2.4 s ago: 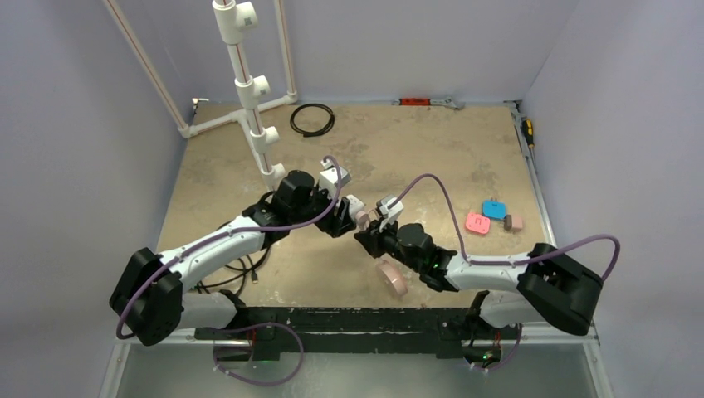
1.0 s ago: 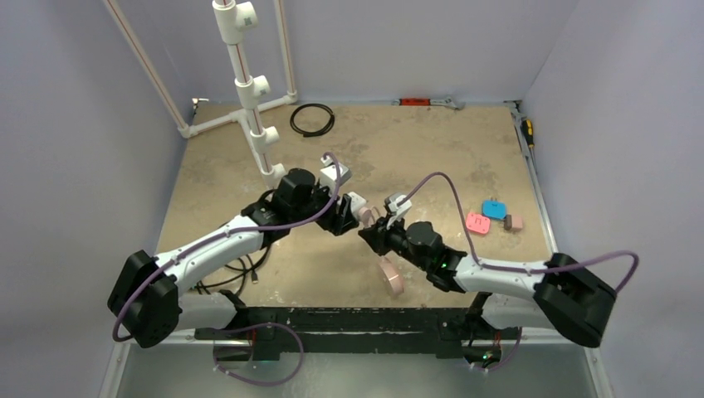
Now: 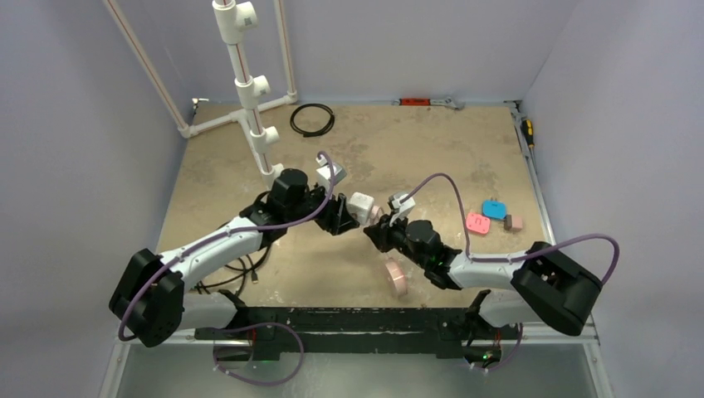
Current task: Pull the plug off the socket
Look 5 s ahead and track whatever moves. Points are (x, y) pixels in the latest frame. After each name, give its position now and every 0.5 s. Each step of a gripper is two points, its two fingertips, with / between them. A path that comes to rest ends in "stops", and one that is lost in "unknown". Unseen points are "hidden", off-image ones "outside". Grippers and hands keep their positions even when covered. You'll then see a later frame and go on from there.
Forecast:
pink plug: (375, 213) (383, 205) (385, 203) (384, 204) (382, 206) (381, 207) (380, 208) (378, 210) (377, 211) stops
round pink power strip with cord: (396, 277) (396, 261) (396, 255) (395, 255) stops
robot's left gripper: (350, 215)/(360, 226) (357, 218)/(363, 225) (357, 207)/(369, 231) (352, 206)/(361, 236) (362, 220)/(366, 249) (363, 221)/(367, 250) (347, 194)/(359, 210) (354, 210)/(363, 221) (361, 223)/(369, 233) (364, 231)/(370, 239) (360, 229)/(367, 237)
robot's right gripper: (364, 228)/(367, 226) (376, 222)/(379, 220) (384, 228)/(387, 225) (374, 242)/(376, 239) (369, 250)/(371, 246) (373, 244)/(375, 240) (379, 229)/(382, 226) (378, 225)/(381, 222) (373, 229)/(375, 226) (373, 228)/(376, 224) (371, 229)/(378, 220)

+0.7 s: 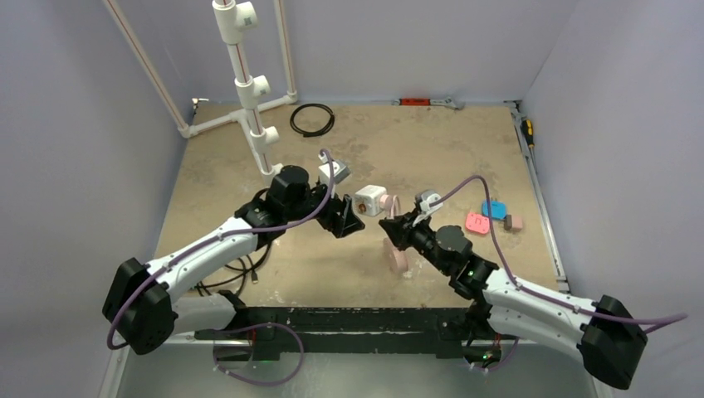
pink plug: (386, 202) (385, 204) (383, 205) (382, 206) (381, 208) (379, 209) (378, 210) (376, 212) (375, 213) stops
robot's left gripper: (349, 209)/(364, 225) (355, 207)/(365, 233) (355, 210)/(363, 241) (365, 230)/(366, 249) (348, 201)/(360, 226) (352, 203)/(362, 216) (358, 217)/(367, 228) (362, 225)/(367, 233) (365, 233)/(370, 239) (347, 217)/(358, 229) (348, 218)/(360, 233)
robot's right gripper: (381, 220)/(384, 218) (379, 234)/(382, 231) (372, 246)/(374, 242) (371, 250)/(372, 246) (377, 235)/(379, 231) (380, 228)/(383, 225) (377, 226)/(379, 222) (373, 230)/(375, 226) (374, 227)/(376, 223) (368, 227)/(383, 211) (368, 231)/(383, 219)

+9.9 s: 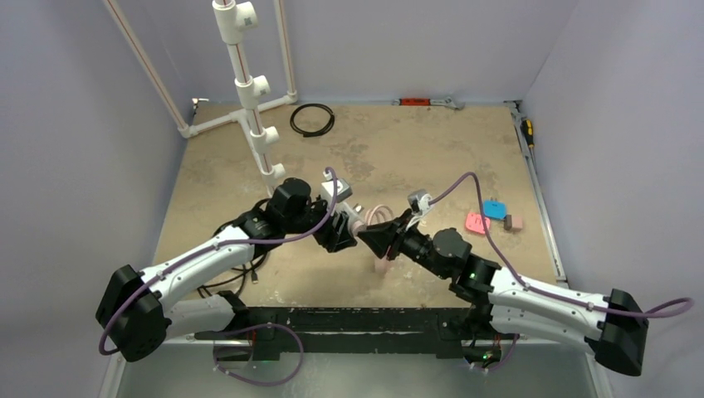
pink plug: (359, 229) (361, 228) (364, 227) (365, 225) (366, 224) (366, 225) (366, 228) (368, 224) (371, 221) (368, 221) (363, 222)
round pink power strip with cord: (382, 258) (381, 259) (380, 260) (378, 266) (378, 272) (375, 276) (373, 281) (378, 279) (384, 277) (376, 275) (365, 272)
robot's right gripper: (358, 234)/(365, 229) (364, 245)/(376, 234) (365, 235)/(379, 223) (362, 243)/(375, 230) (367, 242)/(368, 241) (366, 242)/(368, 241) (364, 249)/(365, 248) (364, 249)/(365, 247) (369, 245)/(370, 244) (361, 244)/(362, 242) (358, 237)/(360, 236)

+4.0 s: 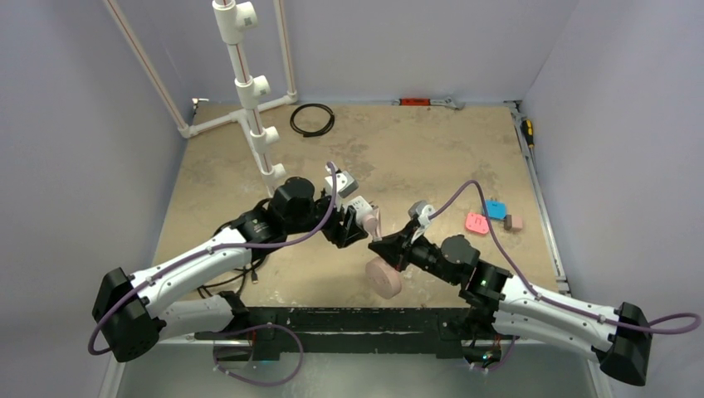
round pink power strip with cord: (384, 277) (375, 275) (364, 272) (365, 273) (366, 274) (375, 269) (384, 267) (378, 265) (373, 263) (373, 270) (373, 280)
robot's right gripper: (369, 245)/(370, 243) (360, 244)/(361, 243) (359, 237)/(360, 236) (372, 235)/(374, 234) (357, 234)/(359, 233) (362, 228)/(363, 227) (367, 237)/(369, 236) (361, 234)/(363, 233) (358, 225)/(359, 224) (365, 229)/(379, 217) (361, 229)/(376, 217)

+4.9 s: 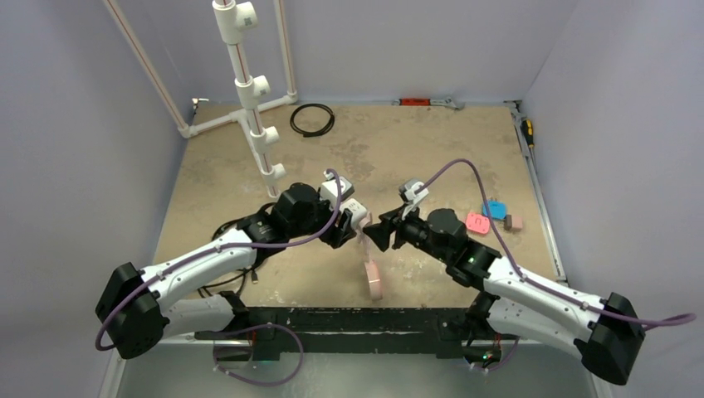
white cube socket: (354, 212) (354, 212) (353, 212) (351, 213) (350, 214) (358, 212) (360, 211) (363, 210) stops
round pink power strip with cord: (373, 279) (373, 280) (373, 280) (368, 283) (360, 284) (343, 278) (342, 278) (342, 275) (343, 271) (346, 268) (349, 265)
robot's left gripper: (342, 219)/(356, 233) (340, 220)/(354, 233) (341, 220)/(354, 233) (335, 221)/(350, 232) (328, 214)/(330, 215) (335, 210)/(351, 220) (341, 224)/(357, 231) (351, 219)/(361, 223) (355, 218)/(363, 222) (364, 224)/(370, 234) (358, 219)/(365, 232)
robot's right gripper: (364, 228)/(379, 216) (355, 231)/(367, 221) (356, 227)/(367, 219) (354, 231)/(361, 223) (354, 244)/(355, 244) (359, 239)/(375, 230) (371, 218)/(390, 210) (375, 221)/(393, 213) (375, 224)/(394, 215) (385, 220)/(406, 207) (376, 215)/(389, 211)

